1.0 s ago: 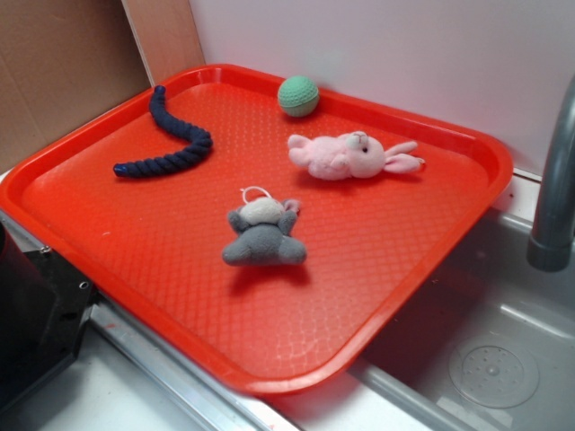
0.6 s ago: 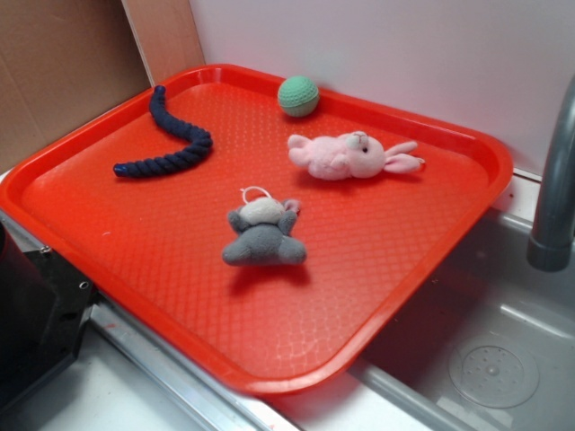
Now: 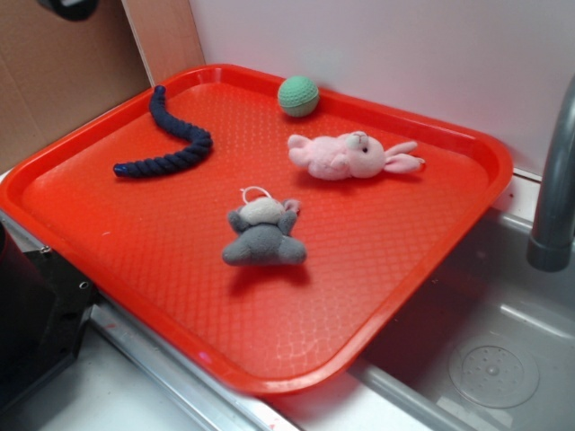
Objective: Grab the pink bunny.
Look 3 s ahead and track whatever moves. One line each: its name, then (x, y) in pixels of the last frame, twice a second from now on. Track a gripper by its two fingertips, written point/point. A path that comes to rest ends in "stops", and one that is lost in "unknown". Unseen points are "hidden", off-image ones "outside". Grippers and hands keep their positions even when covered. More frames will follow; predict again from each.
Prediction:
pink plush bunny: (349, 156) (349, 156) (349, 156) (349, 155) (356, 153) (307, 113) (205, 66)
robot's right gripper: outside/(88, 11) (159, 17)/(192, 48) (281, 86)/(314, 128) (330, 138)/(360, 181) (347, 153)/(367, 184) (304, 128)/(324, 151) (192, 75)/(219, 88)

